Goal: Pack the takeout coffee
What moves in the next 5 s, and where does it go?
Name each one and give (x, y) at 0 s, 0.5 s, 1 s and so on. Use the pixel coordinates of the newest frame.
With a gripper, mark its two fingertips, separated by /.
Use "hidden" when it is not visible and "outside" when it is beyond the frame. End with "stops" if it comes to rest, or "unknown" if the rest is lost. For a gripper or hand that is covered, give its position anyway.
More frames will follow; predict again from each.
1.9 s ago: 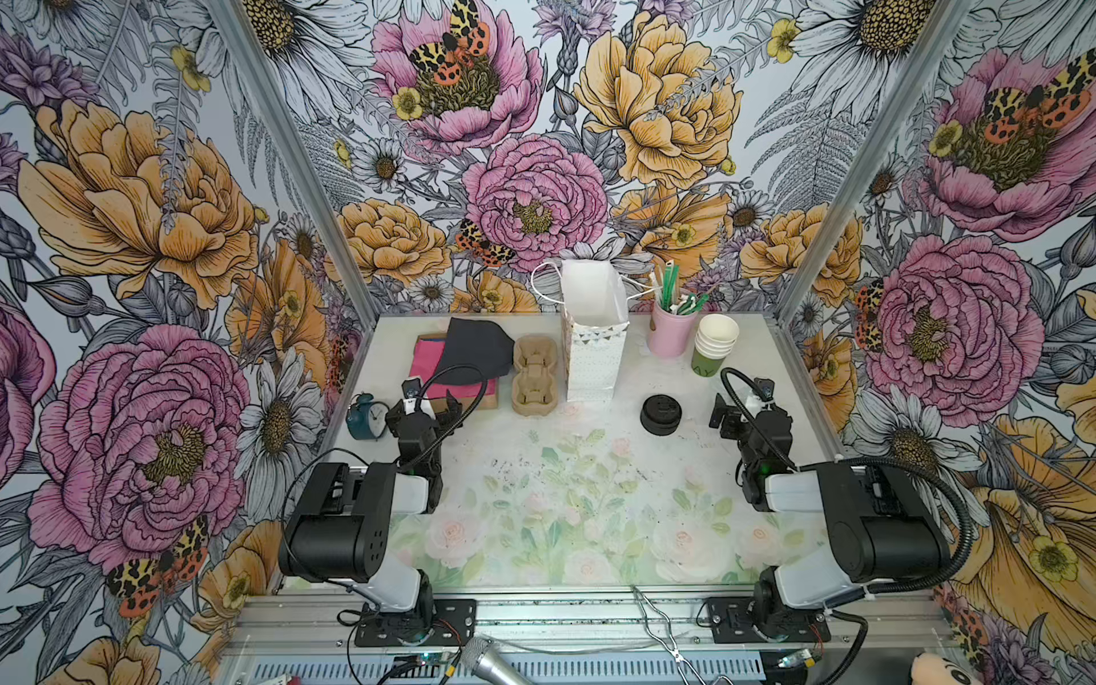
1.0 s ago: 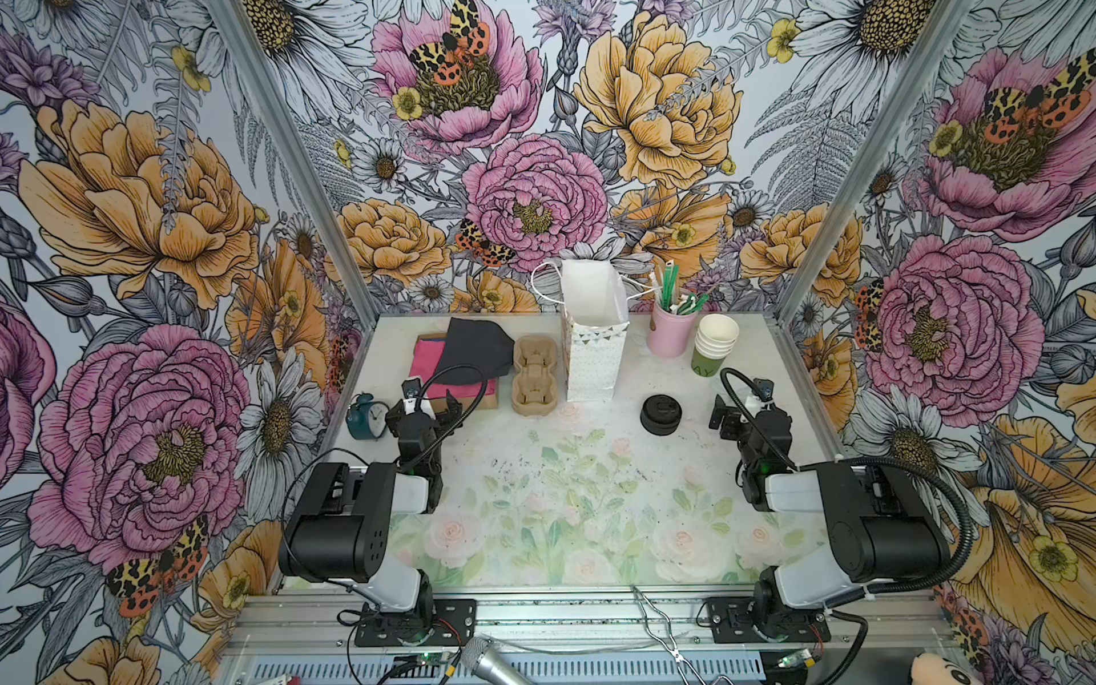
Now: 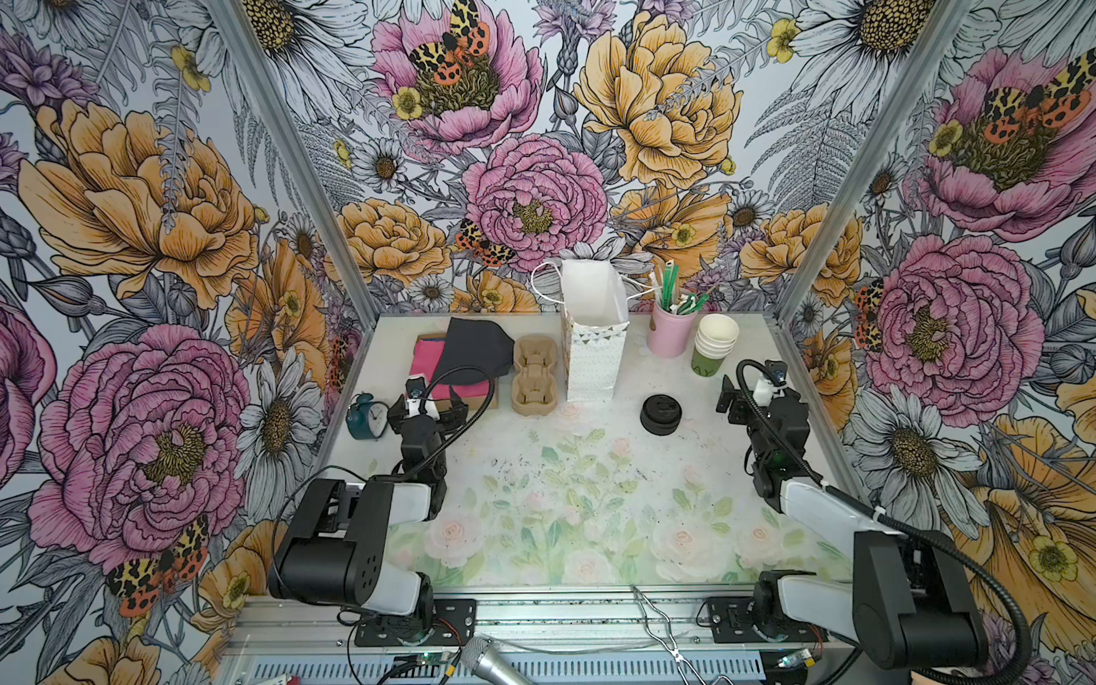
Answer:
robot's left gripper: (405, 396)/(450, 388) (420, 373)/(467, 369) (440, 362)/(486, 359) (437, 361)/(484, 356) (420, 361)/(465, 351) (455, 376)/(493, 371) (478, 369)/(514, 368) (487, 371)/(523, 372) (492, 372)/(528, 374) stops
robot's right gripper: (725, 378)/(772, 383) (713, 343)/(765, 342) (659, 369)/(704, 358) (632, 379)/(675, 363) (597, 380)/(640, 360) (585, 378)/(626, 364) (658, 347)/(703, 345) (731, 319)/(767, 324) (734, 321)/(752, 324) (734, 326)/(741, 327) (738, 326)/(739, 326)

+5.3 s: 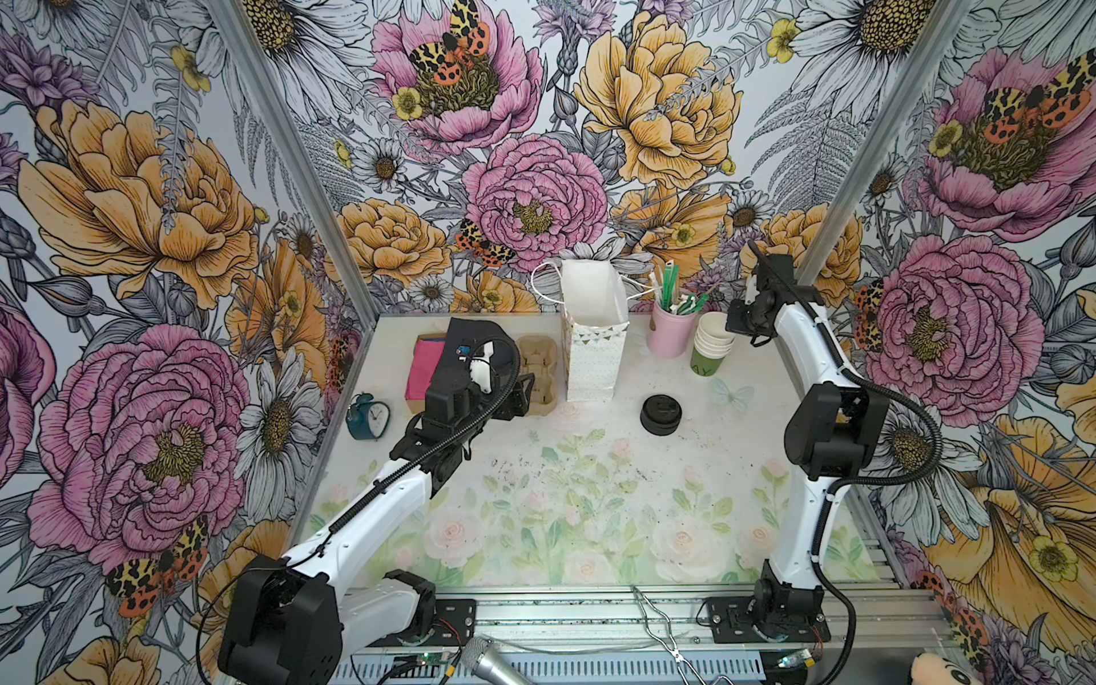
white paper cup: (714, 339) (724, 317) (745, 286) (631, 414) (595, 452) (586, 460) stops
robot's right gripper: (739, 325)/(740, 325) (753, 306)/(755, 307) (778, 279)/(780, 279) (643, 398)/(644, 398) (606, 434)/(607, 434) (601, 442)/(602, 441) (593, 447)/(609, 439) (641, 402)/(685, 395) (646, 412)/(686, 405) stops

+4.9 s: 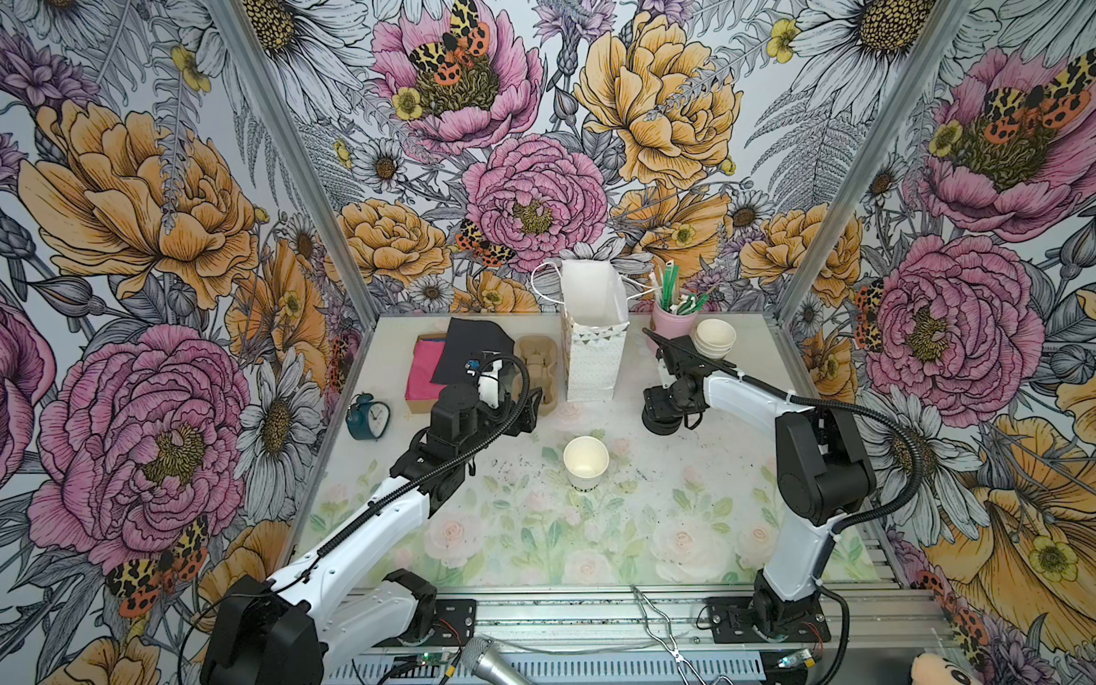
black cup lid: (661, 411) (664, 401) (668, 385) (613, 409) (587, 447) (585, 452) stops
robot's right gripper: (648, 410)/(679, 405) (650, 408)/(677, 403) (655, 387)/(683, 383) (605, 415)/(631, 401) (581, 454)/(603, 434) (576, 464)/(597, 443) stops

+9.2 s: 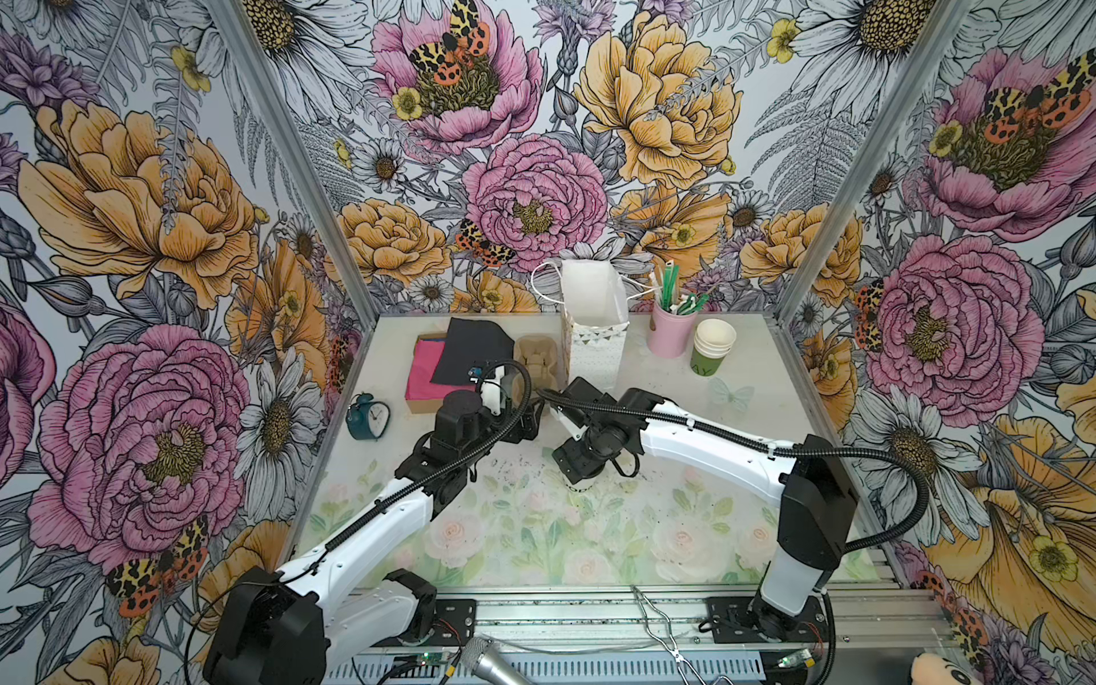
robot's left gripper: (503, 395)/(543, 400) (503, 395)/(543, 400) (506, 395)/(545, 401) (544, 410)/(570, 419) (563, 420)/(581, 426) (563, 428)/(580, 433) (566, 427)/(581, 432) (565, 433)/(577, 436) (565, 435)/(576, 437) (565, 436)/(574, 437) (556, 434)/(571, 435)
robot's right gripper: (563, 470)/(596, 445) (561, 461)/(596, 436) (566, 435)/(603, 414) (600, 442)/(641, 427) (598, 448)/(638, 434) (597, 451)/(637, 436) (594, 449)/(633, 433) stops

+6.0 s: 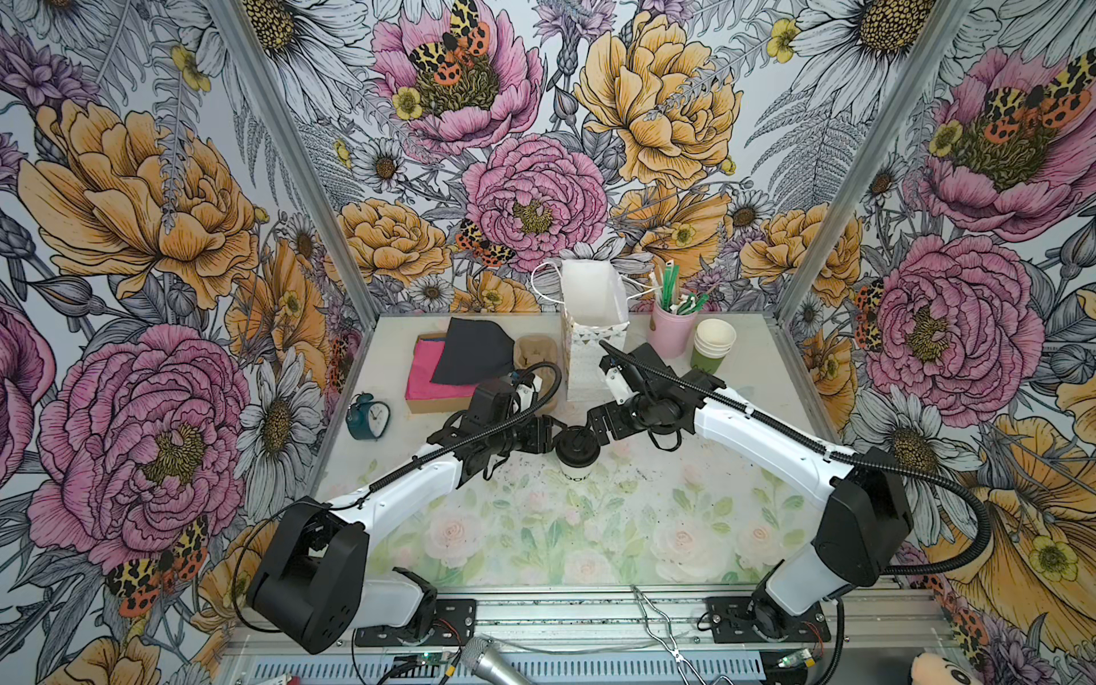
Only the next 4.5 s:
white paper cup: (577, 452) (577, 451) (577, 450) (575, 450) (575, 450) (575, 450) (575, 450) (577, 450) (604, 448) (630, 445)
black cup lid: (577, 445) (577, 444) (577, 444) (575, 444) (575, 444) (575, 444) (575, 444) (577, 444) (605, 441) (632, 438)
robot's left gripper: (544, 426)/(566, 429) (549, 426)/(570, 428) (547, 428)/(569, 431) (536, 417)/(566, 421) (498, 402)/(536, 402) (493, 411)/(531, 409) stops
robot's right gripper: (587, 431)/(626, 417) (590, 433)/(629, 420) (588, 435)/(626, 423) (584, 423)/(622, 410) (565, 435)/(601, 411) (557, 451)/(590, 423) (556, 456)/(589, 427) (560, 460)/(592, 431) (564, 460)/(594, 432) (631, 449)/(667, 432)

